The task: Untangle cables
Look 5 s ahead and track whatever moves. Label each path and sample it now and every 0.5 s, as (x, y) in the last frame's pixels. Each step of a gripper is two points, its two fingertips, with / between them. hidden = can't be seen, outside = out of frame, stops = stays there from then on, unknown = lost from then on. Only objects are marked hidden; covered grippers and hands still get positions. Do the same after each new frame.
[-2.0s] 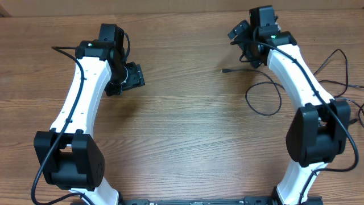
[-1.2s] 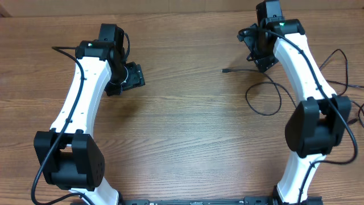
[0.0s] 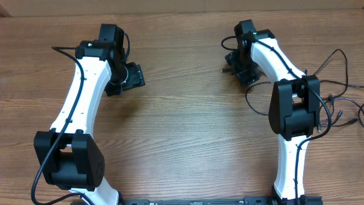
black USB cable: (272, 95) (272, 95) (272, 96) (286, 92) (329, 91) (338, 91) stops
robot's left gripper: (122, 91)/(142, 84) (122, 91)/(142, 85) (122, 91)/(142, 85) (122, 91)/(142, 85) (122, 91)/(142, 85) (122, 90)/(142, 83) (122, 71)/(148, 67) (105, 106)/(134, 100) (98, 106)/(129, 101) (87, 115)/(122, 112) (87, 118)/(122, 115)
robot's right gripper: (232, 66)/(244, 83) (236, 75)/(243, 86) (240, 83)/(240, 83) (283, 75)/(283, 75) outside outside (279, 30)/(307, 36) (243, 52)/(273, 53) (252, 51)/(283, 54) (260, 76)/(293, 78) (266, 95)/(299, 96)

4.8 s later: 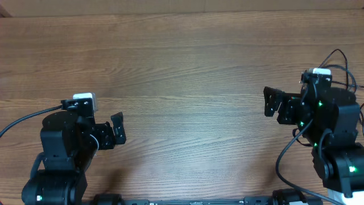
robot's right gripper: (267, 91)/(300, 92) (263, 94)/(296, 96) (263, 87)/(295, 88) (271, 105)/(304, 103) (273, 108)/(306, 107) (261, 116)/(292, 111) stops

